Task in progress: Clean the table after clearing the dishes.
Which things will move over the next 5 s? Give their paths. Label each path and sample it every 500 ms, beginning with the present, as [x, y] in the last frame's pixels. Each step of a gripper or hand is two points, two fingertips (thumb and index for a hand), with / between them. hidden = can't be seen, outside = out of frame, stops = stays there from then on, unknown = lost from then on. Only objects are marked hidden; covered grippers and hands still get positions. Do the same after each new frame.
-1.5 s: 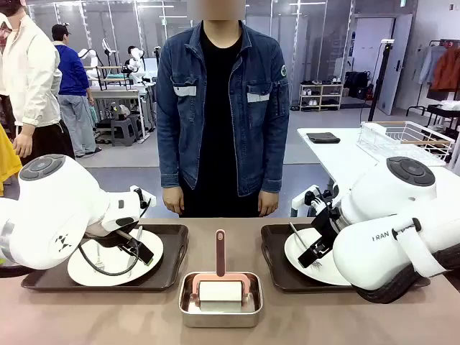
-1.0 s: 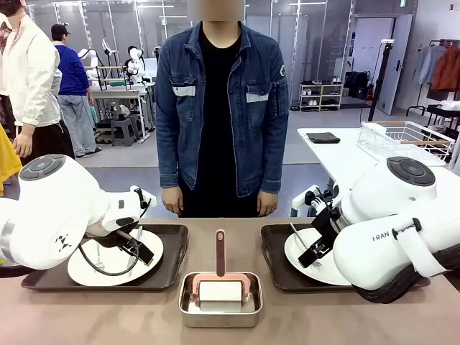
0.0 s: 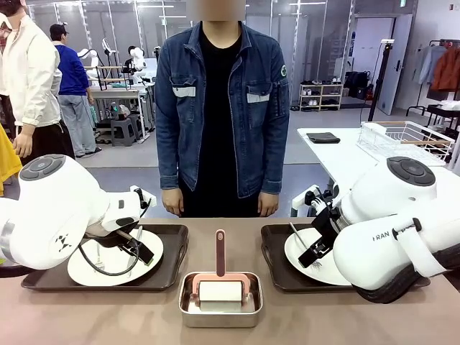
dark brown tray: [111, 257] [111, 257] [111, 257] [111, 257] [111, 257] [111, 257] [111, 257] [111, 257] [111, 257] [111, 256] [124, 247]
white plate: [116, 257] [116, 257] [116, 257] [116, 257] [116, 257] [116, 257] [116, 257] [116, 257] [116, 257] [116, 256] [128, 246]
silver fork: [98, 252] [98, 252] [98, 252] [98, 252] [98, 252] [98, 252] [98, 252] [98, 252] [98, 252] [99, 252] [110, 243]
silver table knife: [134, 251] [134, 251] [134, 251] [134, 251] [134, 251] [134, 251] [134, 251] [134, 251] [134, 251] [135, 250] [143, 241]
hand on the left: [183, 211]/[179, 216] [183, 211]/[179, 216] [183, 211]/[179, 216] [183, 211]/[179, 216] [183, 211]/[179, 216] [183, 211]/[180, 216] [186, 211]/[183, 215] [152, 215]/[148, 220] [93, 222]/[87, 228] [47, 228]/[40, 236] [63, 229]/[54, 239]
hand on the right: [259, 211]/[261, 216] [259, 211]/[261, 216] [259, 211]/[262, 216] [259, 211]/[262, 216] [260, 211]/[262, 216] [261, 211]/[263, 216] [263, 212]/[266, 216] [246, 217]/[250, 225] [216, 226]/[221, 240] [189, 232]/[196, 251] [185, 222]/[195, 240]
robot's left gripper: [150, 263]/[128, 247] [150, 263]/[128, 247] [150, 263]/[128, 247] [158, 253]/[136, 241] [153, 221]/[139, 224] [91, 202]/[98, 220] [22, 199]/[31, 219] outside outside stops
robot's right gripper: [326, 248]/[303, 264] [326, 248]/[303, 264] [326, 248]/[303, 264] [327, 237]/[303, 247] [327, 228]/[306, 227] [348, 225]/[346, 206] [416, 233]/[419, 207] outside outside outside outside

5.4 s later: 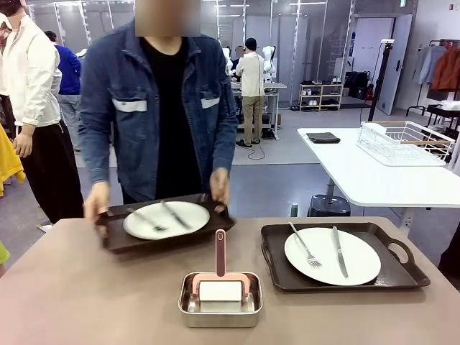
dark brown tray: [165, 223] [251, 182] [304, 163] [335, 158] [345, 154] stops
white plate: [167, 220] [255, 180] [306, 161] [333, 155] [343, 152] stops
silver fork: [147, 220] [246, 183] [303, 165] [332, 157] [344, 154] stops
silver table knife: [175, 215] [257, 177] [307, 159] [334, 153] [344, 150] [346, 149] [343, 149] [335, 143] [339, 122] [343, 107] [342, 108]
dark grey cloth: [323, 137] [323, 137] hidden hidden hidden hidden hidden [328, 121] [342, 112] [351, 107] [348, 112]
hand on the left: [103, 212]/[94, 226] [229, 179]/[227, 195] [304, 163]/[303, 178] [343, 159]/[341, 170] [356, 156]/[357, 165] [358, 153]/[357, 162] [343, 148]/[340, 153] [342, 142]/[337, 146] [348, 122]/[344, 127] [348, 110]/[345, 117] [342, 112]/[339, 120]
hand on the right: [215, 198]/[224, 208] [266, 154]/[267, 166] outside outside outside outside outside outside outside [337, 99]/[340, 105] [344, 103]/[346, 108]
robot's left gripper: outside [9, 175]/[8, 191] [108, 174]/[100, 175] [169, 193]/[166, 181] [200, 208]/[204, 196] [214, 219]/[217, 207] [214, 220]/[218, 208] [216, 237]/[221, 226] [220, 252]/[224, 242] [221, 260]/[225, 252] [224, 262]/[226, 257]

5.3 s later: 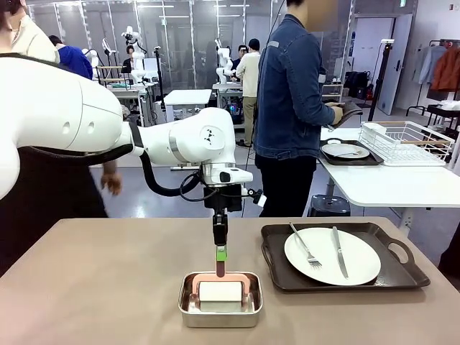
pink lint roller: [221, 276] [220, 262] [205, 238] [165, 224] [138, 236] [139, 240] [146, 249] [152, 258] [133, 266] [97, 267] [59, 262]
silver fork: [347, 154] [347, 154] [347, 154] [347, 154] [344, 149] [338, 140] [340, 131] [341, 122] [342, 122] [347, 124] [355, 123]
silver table knife: [343, 109] [354, 114] [362, 122] [363, 130] hidden hidden hidden hidden hidden hidden hidden
dark grey cloth: [346, 114] [337, 110] [328, 111] [321, 118] hidden hidden hidden [347, 121] [347, 122] [347, 124] [342, 125]
hand on the left: [342, 111]/[339, 119] [359, 109]/[357, 116] [375, 111]/[372, 117] [364, 132]/[364, 137] [350, 148]/[351, 151] [351, 137]/[346, 142] [347, 127]/[343, 134] [343, 117]/[339, 126] [342, 116]/[338, 126] [346, 117]/[342, 127] [356, 117]/[352, 125]
robot's left gripper: [223, 260]/[224, 260] [223, 258]/[224, 256] [211, 213]/[210, 212] [158, 199]/[153, 199] [131, 226]/[126, 228] [132, 224]/[126, 226] [145, 235]/[140, 238] [144, 244]/[139, 247] [129, 251]/[125, 255] [93, 252]/[89, 255] [42, 253]/[38, 256]

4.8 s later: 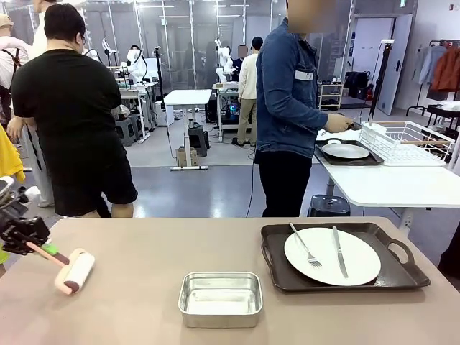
pink lint roller: [67, 267] [47, 254] [26, 241] [14, 241] [14, 241] [71, 236] [168, 231] [190, 247] [212, 264] [213, 273] [214, 276]
white plate: [346, 151] [346, 151] [346, 151] [346, 151] [346, 151] [335, 139] [341, 132] [358, 123] [376, 114] [410, 117] [418, 125]
silver fork: [352, 125] [360, 120] [367, 115] hidden hidden hidden hidden hidden hidden hidden hidden
dark grey cloth: [346, 125] [336, 125] [326, 125] [323, 126] [330, 124] [336, 121] [353, 124] [345, 128] [336, 132] [325, 128] hidden
hand on the left: [352, 121]/[347, 129] [363, 111]/[359, 119] [374, 102]/[370, 110] [379, 109]/[375, 118] [345, 152]/[344, 159] [350, 144]/[347, 150] [343, 127]/[340, 134] [357, 120]/[353, 127] [372, 114]/[367, 121] [410, 105]/[412, 114] [425, 108]/[432, 113]
robot's left gripper: [61, 253]/[56, 256] [19, 255]/[13, 258] [0, 228]/outside outside outside [54, 219]/[50, 219] [160, 213]/[159, 209] [210, 236]/[210, 231] [214, 249]/[214, 245] [215, 260]/[215, 255] [214, 267]/[216, 253]

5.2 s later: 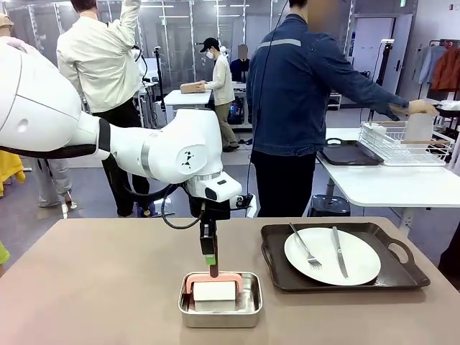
hand on the left: [429, 111]/[438, 114] [357, 142]/[353, 150] [290, 180]/[297, 185] [295, 180]/[302, 184] [289, 182]/[296, 184] [242, 188]/[244, 192] [194, 195]/[192, 200] [184, 200]/[182, 205] [200, 203]/[200, 208] [219, 211]/[220, 219] [244, 226]/[244, 239]
hand on the right: outside outside [323, 129]/[328, 131] outside outside outside [269, 187]/[272, 193] [278, 192]/[282, 198] [294, 201]/[298, 207] [321, 212]/[326, 218] [367, 228]/[373, 233]
robot's left gripper: [211, 265]/[214, 246] [217, 251]/[219, 232] [213, 242]/[215, 222] [214, 244]/[215, 225] [212, 212]/[207, 199] [139, 147]/[136, 158] outside/[4, 191] outside stops

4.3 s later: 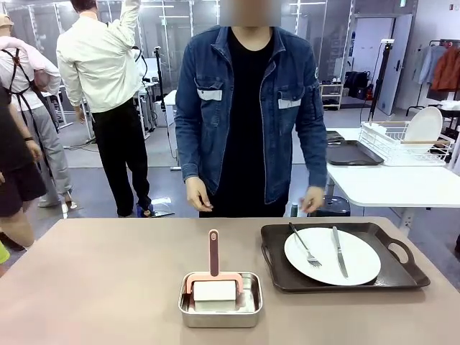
dark brown tray: [340, 257] [340, 257] [340, 257] [325, 234] [312, 194] [311, 164] [325, 148] [337, 147] [346, 151] stops
white plate: [332, 257] [332, 257] [332, 257] [319, 232] [310, 193] [314, 162] [323, 148] hidden [346, 150] stops
silver fork: [305, 247] [305, 247] [305, 247] [295, 227] [293, 195] [305, 167] [320, 151] hidden [345, 152] stops
silver table knife: [340, 252] [340, 252] [340, 252] [326, 228] [311, 189] [314, 160] [324, 147] hidden [345, 148] stops
hand on the left: [209, 206]/[211, 211] [234, 220]/[234, 231] [259, 235]/[258, 251] [260, 222]/[259, 240] [273, 191]/[275, 209] [303, 165]/[307, 179] [328, 151]/[326, 160] [341, 148]/[340, 157] [354, 153]/[354, 161] [339, 158]/[337, 166] [336, 158]/[332, 165]
hand on the right: [303, 206]/[308, 212] [349, 222]/[354, 227] [394, 237]/[401, 242] [374, 211]/[380, 216] [335, 169]/[341, 175] [314, 141]/[315, 146] [313, 128]/[315, 134] outside outside outside [317, 137]/[324, 135]
robot's right gripper: outside outside outside outside outside [445, 204]/[433, 179] [331, 185]/[308, 177] [273, 187]/[253, 192] [229, 199]/[216, 212] [209, 213]/[201, 225] [210, 213]/[202, 225]

